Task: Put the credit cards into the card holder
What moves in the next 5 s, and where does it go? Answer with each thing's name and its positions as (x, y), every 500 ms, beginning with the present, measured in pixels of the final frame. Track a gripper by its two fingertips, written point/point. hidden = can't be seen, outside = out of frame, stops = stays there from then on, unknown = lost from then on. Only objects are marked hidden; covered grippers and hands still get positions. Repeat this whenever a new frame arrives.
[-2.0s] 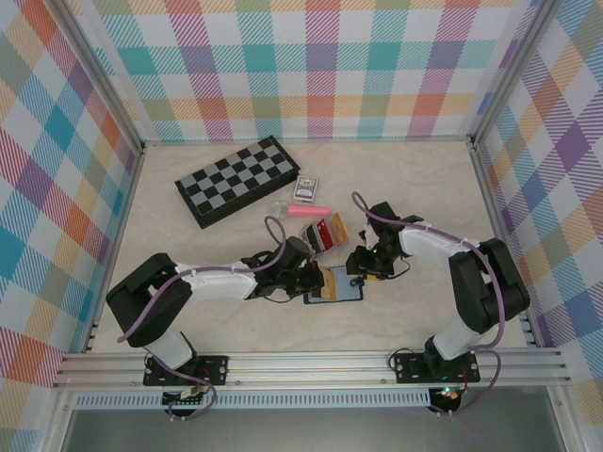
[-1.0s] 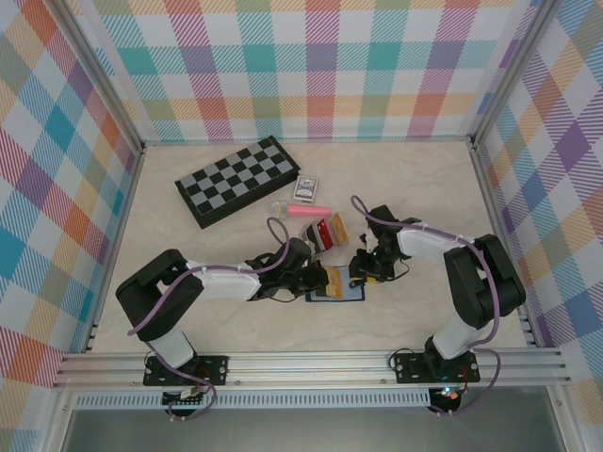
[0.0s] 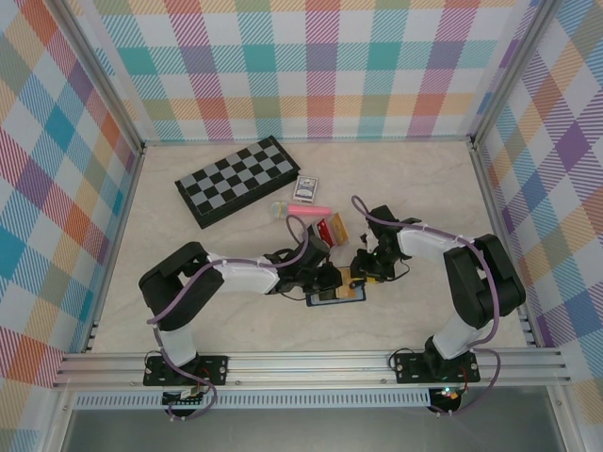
navy blue card holder: (335, 286) (335, 286) (328, 288) (324, 289) (322, 289) (321, 288) (328, 288) (337, 288) stops
black credit card: (325, 287) (328, 287) (321, 289) (317, 290) (315, 290) (313, 289) (318, 289) (326, 289) (330, 289) stops
robot's left gripper: (336, 284)/(340, 283) (340, 285)/(348, 283) (332, 288)/(346, 285) (326, 286)/(332, 285) (316, 288)/(321, 287) (314, 287)/(318, 287) (310, 287)/(314, 287) (306, 285)/(314, 283) (302, 288)/(316, 284) stops
robot's right gripper: (353, 278)/(363, 280) (354, 278)/(363, 280) (362, 275)/(374, 278) (358, 275)/(364, 276) (343, 283)/(359, 286) (338, 288)/(358, 286) (350, 287)/(368, 285) (362, 282)/(374, 280) (368, 279)/(373, 279) (374, 269)/(382, 271) (357, 266)/(376, 270)

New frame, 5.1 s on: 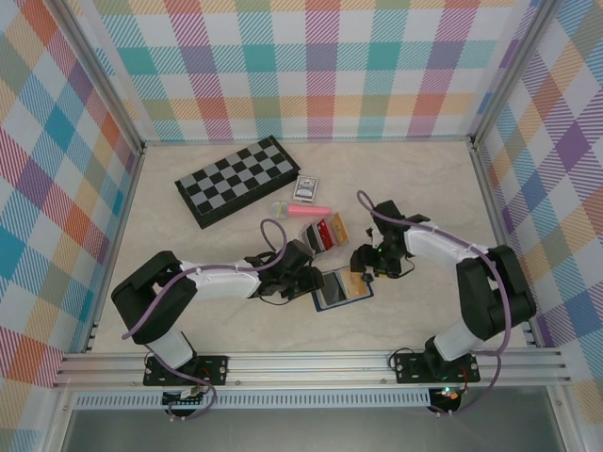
navy blue card holder: (341, 287) (346, 286) (351, 283) (352, 283) (342, 281) (344, 279) (348, 277) stops
gold credit card: (353, 282) (359, 282) (365, 279) (366, 279) (355, 278) (357, 276) (357, 276) hidden hidden hidden hidden
black credit card: (331, 289) (334, 287) (341, 285) (342, 284) (332, 282) (333, 279) hidden hidden hidden hidden hidden
robot's left gripper: (306, 289)/(320, 284) (306, 289)/(320, 284) (307, 289)/(320, 283) (309, 288)/(323, 283) (311, 285)/(326, 279) (313, 284)/(322, 280) (327, 272)/(335, 268) (355, 276)/(363, 272) (342, 265)/(354, 262) (325, 272)/(337, 269) (328, 275)/(339, 272)
robot's right gripper: (355, 271)/(375, 274) (362, 277)/(376, 277) (373, 274)/(387, 274) (381, 273)/(387, 274) (374, 276)/(377, 277) (374, 277)/(377, 278) (374, 277)/(377, 278) (370, 278)/(374, 279) (372, 274)/(380, 276) stops

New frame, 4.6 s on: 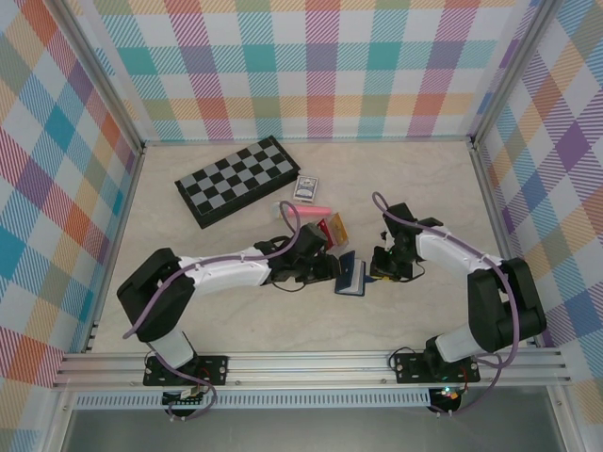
robot's left gripper: (324, 274)/(336, 272) (328, 275)/(340, 272) (332, 277)/(343, 275) (335, 279)/(347, 277) (337, 279)/(348, 277) (338, 279)/(349, 278) (339, 279)/(349, 278) (341, 278)/(350, 277) stops
robot's right gripper: (374, 275)/(379, 277) (376, 277)/(380, 278) (378, 277)/(379, 277) (373, 274)/(373, 274) (363, 271)/(363, 271) (359, 272)/(359, 272) (356, 273)/(356, 273) (359, 270)/(362, 271) (361, 271)/(371, 274) (361, 273)/(373, 274) (367, 274)/(371, 275)

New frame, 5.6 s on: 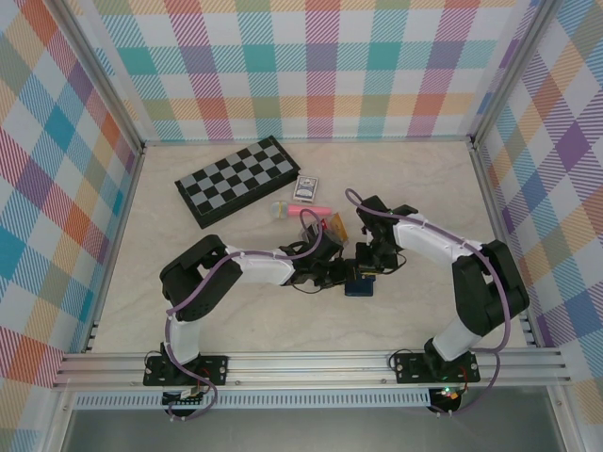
robot's left gripper: (345, 280)/(352, 278) (345, 280)/(352, 278) (345, 280)/(352, 278) (345, 280)/(352, 278) (344, 280)/(352, 278) (298, 251)/(319, 248) (187, 242)/(220, 226) (172, 240)/(206, 230) (191, 226)/(224, 224) (186, 228)/(218, 224) (186, 227)/(218, 223)
robot's right gripper: (365, 272)/(365, 272) (362, 274)/(362, 274) (360, 275)/(360, 275) (360, 276)/(360, 276) (359, 273)/(361, 274) (390, 220)/(418, 227) (402, 226)/(434, 227) (397, 224)/(428, 224) (396, 220)/(427, 219) stops

